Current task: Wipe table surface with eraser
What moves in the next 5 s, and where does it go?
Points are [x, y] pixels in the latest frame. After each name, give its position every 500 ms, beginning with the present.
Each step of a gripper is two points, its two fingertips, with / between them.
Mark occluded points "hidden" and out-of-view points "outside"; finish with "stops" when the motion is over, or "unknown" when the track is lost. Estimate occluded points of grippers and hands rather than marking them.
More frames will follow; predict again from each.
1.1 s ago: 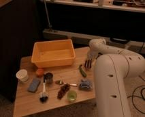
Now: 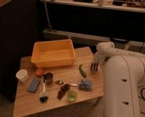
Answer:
black and white eraser: [94, 67] [91, 64] [86, 64] [87, 69] [91, 70] [91, 65] [87, 66] [85, 69] [89, 72] [93, 69] [89, 66]
robot's right gripper: [94, 63]/[95, 63] [91, 60]/[92, 61] [85, 59]/[85, 60] [85, 65]/[86, 65] [91, 67]/[92, 67] [93, 61]/[93, 61] [85, 60]/[86, 60] [81, 65]/[82, 65] [88, 67]/[88, 67] [92, 64]/[93, 64] [89, 63]/[90, 63]

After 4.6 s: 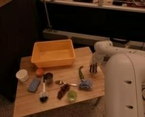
black and white eraser: [93, 69] [87, 66] [83, 64] [87, 66] [89, 66] [88, 63] [86, 61] [85, 67] [91, 66] [93, 64] [88, 62]
robot's right gripper: [92, 64]/[93, 64] [88, 63]/[89, 63] [81, 60]/[82, 60] [83, 62]/[84, 62] [89, 62]/[90, 62] [89, 57]/[89, 57] [85, 58]/[86, 58] [83, 64]/[84, 64] [90, 63]/[91, 63] [94, 61]/[95, 61] [87, 58]/[87, 58]

